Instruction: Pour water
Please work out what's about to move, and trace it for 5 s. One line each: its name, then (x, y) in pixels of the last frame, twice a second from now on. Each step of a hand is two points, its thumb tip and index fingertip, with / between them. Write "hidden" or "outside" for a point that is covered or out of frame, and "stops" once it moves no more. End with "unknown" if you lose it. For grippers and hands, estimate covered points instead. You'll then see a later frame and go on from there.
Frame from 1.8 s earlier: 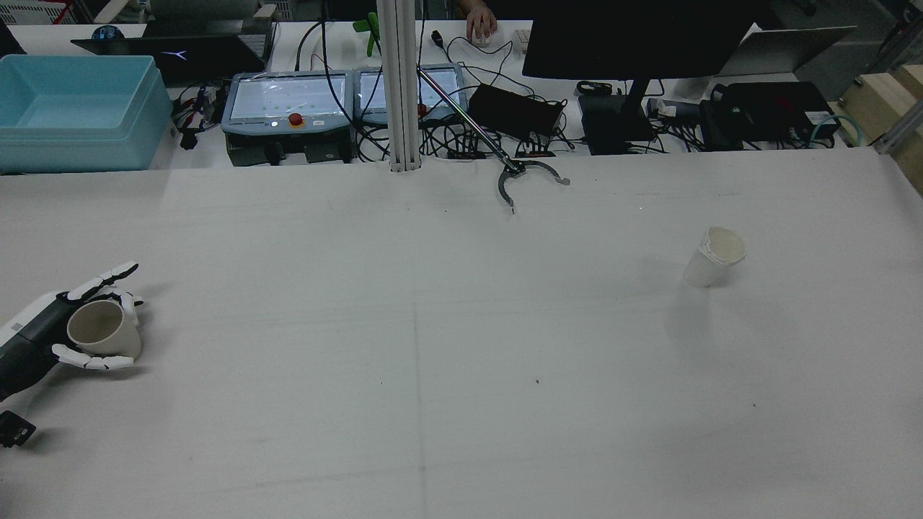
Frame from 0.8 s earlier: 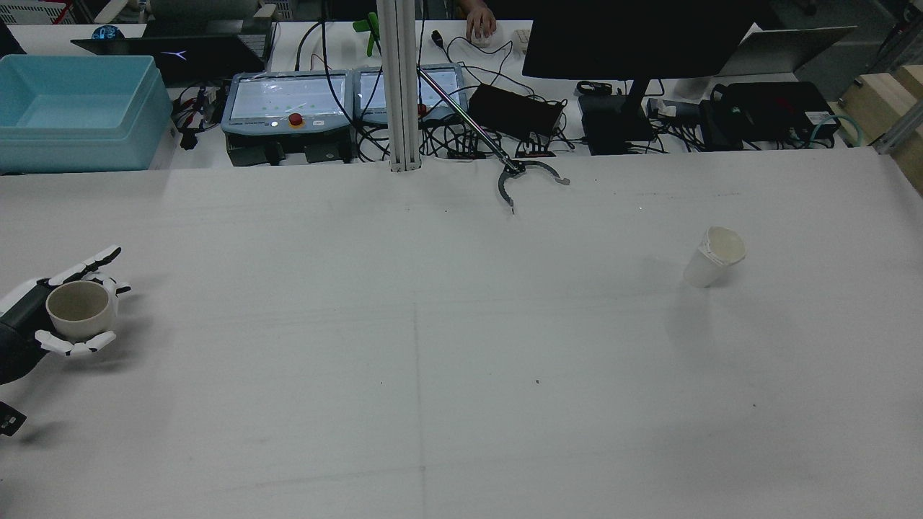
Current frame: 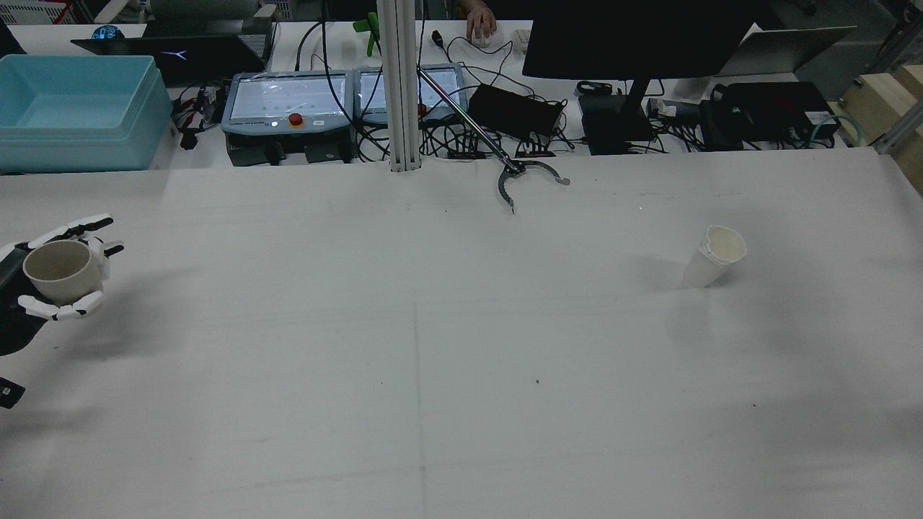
left robot hand: (101, 296)/(113, 219) (101, 297)/(112, 223) (99, 297)/(111, 223) (96, 299)/(107, 227) (92, 301)/(104, 232) stops
right robot hand: outside (877, 210)/(881, 143) (812, 233)/(805, 173) (786, 243)/(778, 181) (760, 252)/(752, 190) (734, 255)/(720, 196) (731, 258)/(717, 199) (733, 250)/(718, 192) (725, 253)/(715, 193) (718, 256)/(710, 197) (715, 261)/(707, 203)

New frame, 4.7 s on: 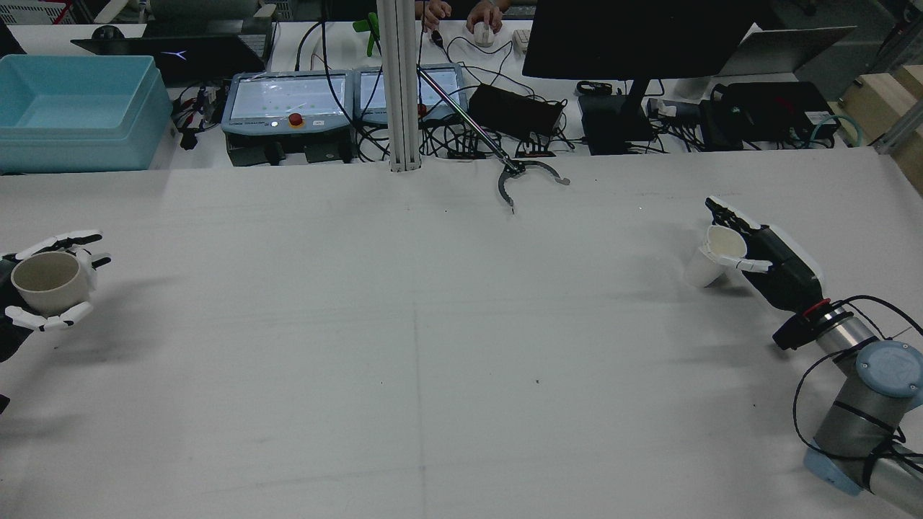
beige paper cup: (50, 283) (52, 283) (50, 284) (50, 284) (49, 284) (49, 284) (50, 284) (50, 284) (91, 272) (172, 255) (300, 255)
white paper cup: (714, 255) (714, 255) (714, 255) (714, 255) (715, 255) (717, 253) (719, 251) (722, 249) (727, 223) (728, 191) (702, 170)
left robot hand: (91, 304)/(101, 236) (91, 306)/(102, 238) (89, 306)/(101, 238) (88, 306)/(100, 238) (87, 306)/(98, 238) (87, 306)/(99, 239) (88, 306)/(100, 240) (89, 307)/(101, 240) (126, 297)/(140, 232) (201, 282)/(219, 219) (325, 284)/(347, 218)
right robot hand: (715, 258)/(707, 200) (715, 262)/(706, 205) (712, 264)/(700, 207) (707, 264)/(698, 209) (703, 265)/(697, 209) (702, 263)/(696, 209) (702, 261)/(695, 210) (702, 259)/(694, 210) (700, 237)/(696, 187) (694, 211)/(696, 156) (664, 197)/(675, 129)
human hand on the left: (448, 13)/(437, 24) (448, 13)/(437, 24) (448, 13)/(437, 24) (420, 12)/(410, 23) (376, 10)/(367, 19) (369, 11)/(360, 21) (374, 13)/(366, 23) stops
human hand on the right: (469, 29)/(486, 29) (476, 29)/(492, 26) (476, 29)/(492, 27) (462, 26)/(474, 29) (440, 21)/(447, 31) (433, 21)/(439, 32) stops

